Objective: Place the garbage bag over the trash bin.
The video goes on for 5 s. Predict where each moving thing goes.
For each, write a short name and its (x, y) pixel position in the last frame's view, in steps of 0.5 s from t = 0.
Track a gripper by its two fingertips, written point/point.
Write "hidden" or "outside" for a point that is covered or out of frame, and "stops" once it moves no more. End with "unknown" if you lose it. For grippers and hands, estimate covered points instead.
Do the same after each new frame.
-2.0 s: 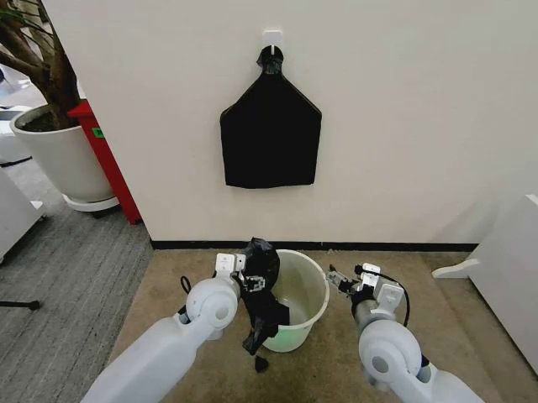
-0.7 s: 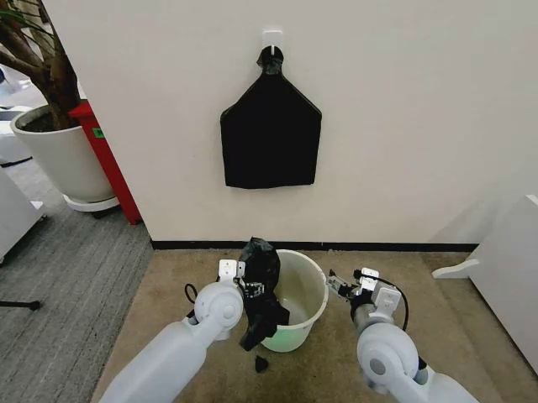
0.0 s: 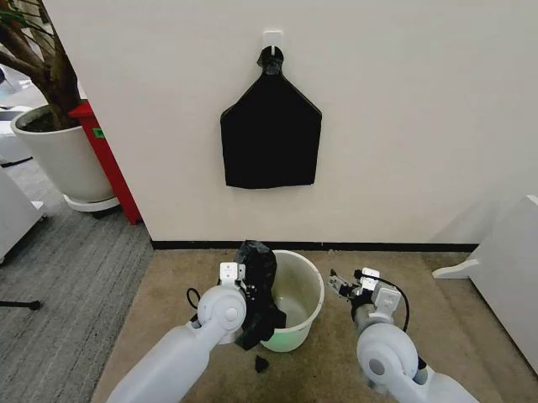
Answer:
black garbage bag: (260, 295) (256, 299) (255, 284) (257, 271) (258, 269) (257, 270) (256, 271) (259, 272) (271, 262) (281, 271) (282, 269)
pale green trash bin: (285, 300) (283, 296) (282, 276) (282, 266) (282, 266) (282, 267) (282, 269) (280, 274) (285, 285) (285, 293) (286, 289)
robot's left gripper: (241, 291)/(252, 291) (243, 292)/(244, 292) (241, 265)/(242, 265) (244, 248)/(245, 248) (247, 248)/(248, 249) (245, 253)/(245, 253) (244, 251)/(244, 251) (242, 256)/(242, 256) (245, 264)/(246, 264) stops
robot's right gripper: (366, 279)/(335, 270) (370, 273)/(338, 264) (344, 246)/(312, 238) (301, 239)/(272, 230) (297, 242)/(268, 232) (286, 240)/(268, 234) (277, 240)/(274, 239) (289, 231)/(289, 231) (308, 214)/(308, 214) (326, 232)/(326, 232) (339, 232)/(328, 230)

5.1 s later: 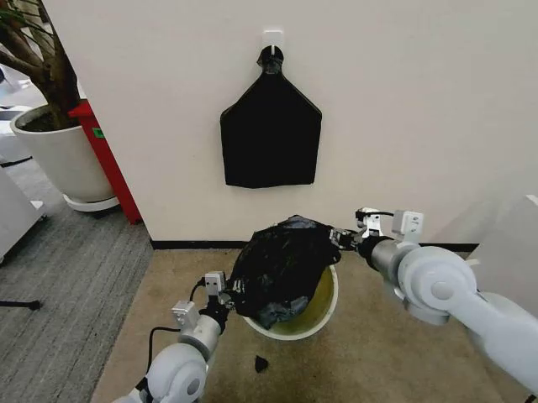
black garbage bag: (282, 268) (283, 268) (280, 241) (280, 221) (286, 214) (289, 213) (288, 215) (284, 217) (277, 218) (279, 222) (279, 226)
pale green trash bin: (286, 288) (287, 290) (285, 260) (287, 240) (293, 234) (295, 233) (295, 235) (293, 232) (282, 223) (282, 227) (282, 228)
robot's left gripper: (244, 267)/(245, 267) (247, 269)/(247, 269) (241, 258)/(241, 257) (245, 222)/(246, 222) (251, 220)/(251, 220) (252, 220)/(253, 220) (251, 221)/(252, 221) (251, 220)/(251, 220) (241, 214)/(241, 214) (240, 220)/(240, 220) (242, 224)/(242, 224)
robot's right gripper: (342, 229)/(326, 227) (341, 238)/(314, 226) (340, 231)/(311, 219) (315, 257)/(287, 242) (309, 257)/(283, 238) (303, 255)/(281, 236) (293, 250)/(283, 242) (288, 253)/(288, 253) (301, 276)/(301, 276) (317, 270)/(317, 270) (320, 271)/(320, 271)

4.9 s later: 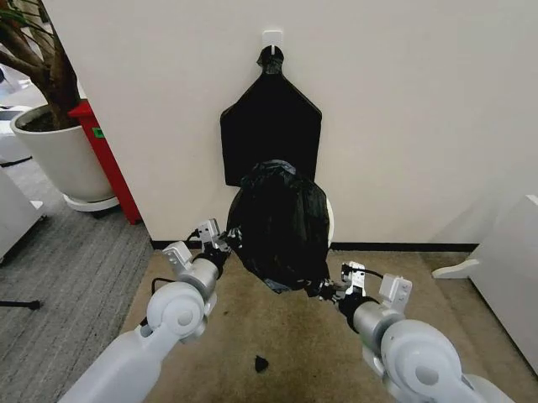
black garbage bag: (279, 226) (277, 227) (276, 228) (272, 226) (269, 224) (267, 228) (270, 241) (272, 251) (277, 255) (279, 259) (286, 266)
pale green trash bin: (282, 228) (280, 228) (277, 228) (273, 226) (269, 224) (268, 226) (271, 235) (274, 243) (278, 249) (280, 254) (287, 262)
robot's left gripper: (241, 221)/(241, 221) (240, 231)/(240, 231) (235, 226)/(235, 226) (226, 218)/(227, 218) (232, 222)/(232, 222) (229, 220)/(229, 220) (236, 217)/(236, 217) (239, 214)/(239, 214) (243, 215)/(243, 215) (242, 227)/(243, 228) (247, 231)/(247, 231)
robot's right gripper: (316, 274)/(316, 274) (325, 268)/(322, 267) (335, 275)/(316, 273) (339, 270)/(307, 267) (324, 253)/(297, 247) (331, 234)/(302, 229) (341, 188)/(314, 186) (328, 203)/(302, 200) (339, 206)/(313, 202) (335, 208)/(311, 200) (346, 215)/(323, 208)

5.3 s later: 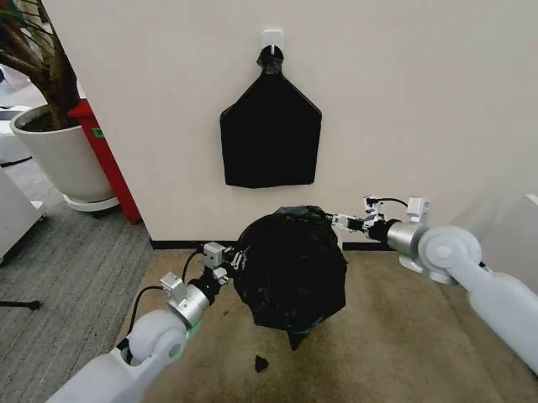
black garbage bag: (291, 269) (290, 270) (279, 255) (270, 241) (269, 237) (272, 235) (272, 229) (272, 224) (273, 225) (276, 229) (278, 233)
pale green trash bin: (291, 266) (291, 267) (282, 252) (274, 240) (272, 239) (274, 236) (275, 231) (276, 225) (277, 227) (278, 230) (280, 233)
robot's left gripper: (252, 238)/(252, 238) (249, 239)/(249, 239) (247, 241)/(247, 241) (231, 237)/(231, 237) (232, 238)/(233, 238) (236, 234)/(236, 234) (236, 230)/(236, 229) (236, 228)/(237, 228) (239, 228)/(239, 228) (238, 230)/(238, 230) (240, 233)/(241, 233)
robot's right gripper: (344, 217)/(322, 214) (348, 220)/(327, 215) (349, 215)/(331, 203) (370, 243)/(351, 233) (339, 267)/(317, 248) (324, 277)/(300, 259) (336, 291)/(310, 275) (344, 288)/(318, 272) (331, 285)/(307, 266) (324, 290)/(301, 271) (321, 288)/(298, 269)

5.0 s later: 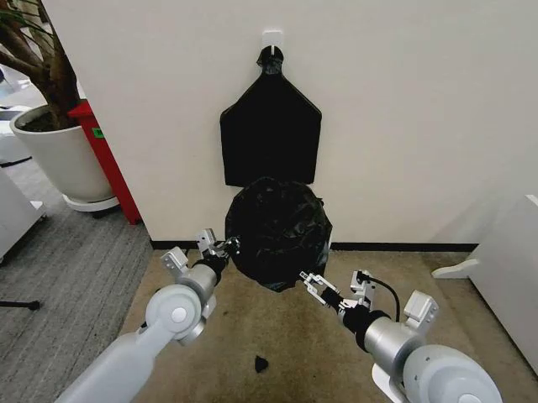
black garbage bag: (278, 233) (277, 231) (285, 234) (284, 236) (277, 245) (285, 254) (295, 260) (300, 260) (302, 267) (300, 265) (299, 263)
pale green trash bin: (280, 233) (283, 233) (292, 235) (288, 236) (278, 245) (285, 255) (295, 262) (300, 261) (302, 268) (300, 266) (299, 264)
robot's left gripper: (240, 233)/(241, 233) (242, 239)/(242, 239) (252, 249)/(252, 249) (249, 250)/(249, 250) (242, 251)/(242, 250) (245, 258)/(246, 258) (259, 255)/(259, 255) (260, 251)/(260, 251) (258, 254)/(258, 254) (255, 252)/(256, 252) (254, 249)/(254, 249)
robot's right gripper: (321, 288)/(298, 269) (331, 286)/(307, 269) (351, 292)/(327, 278) (349, 293)/(324, 279) (368, 274)/(337, 262) (340, 211)/(315, 210) (286, 244)/(279, 242) (290, 248)/(290, 248) (295, 251)/(295, 251) (284, 260)/(283, 260) (284, 255)/(284, 255)

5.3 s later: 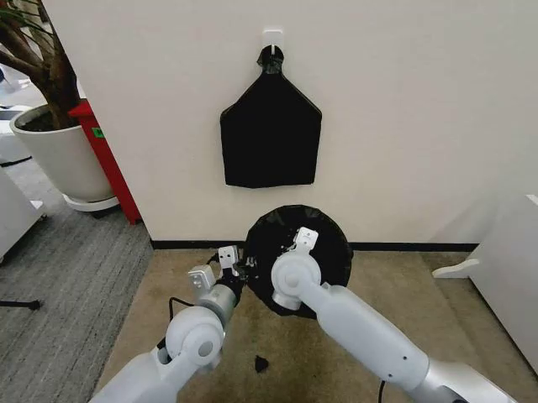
black garbage bag: (298, 261) (298, 261) (298, 260) (297, 261) (298, 259) (298, 257) (299, 255) (300, 251) (299, 247) (294, 245) (291, 248)
pale green trash bin: (298, 263) (298, 262) (298, 262) (297, 263) (298, 261) (299, 259) (300, 257) (301, 253) (300, 248) (295, 246) (291, 249)
robot's left gripper: (255, 250)/(255, 250) (254, 249)/(254, 249) (255, 254)/(255, 254) (254, 252)/(254, 252) (254, 251)/(254, 251) (255, 249)/(255, 249) (255, 247)/(255, 247) (256, 244)/(256, 244) (255, 242)/(256, 242) (253, 239)/(253, 239) (254, 235)/(254, 235)
robot's right gripper: (295, 251)/(295, 251) (290, 250)/(290, 250) (281, 244)/(281, 244) (282, 248)/(282, 248) (290, 249)/(290, 249) (302, 252)/(302, 252) (295, 258)/(295, 258) (289, 258)/(288, 257) (282, 247)/(282, 247) (269, 228)/(269, 228) (310, 179)/(294, 176)

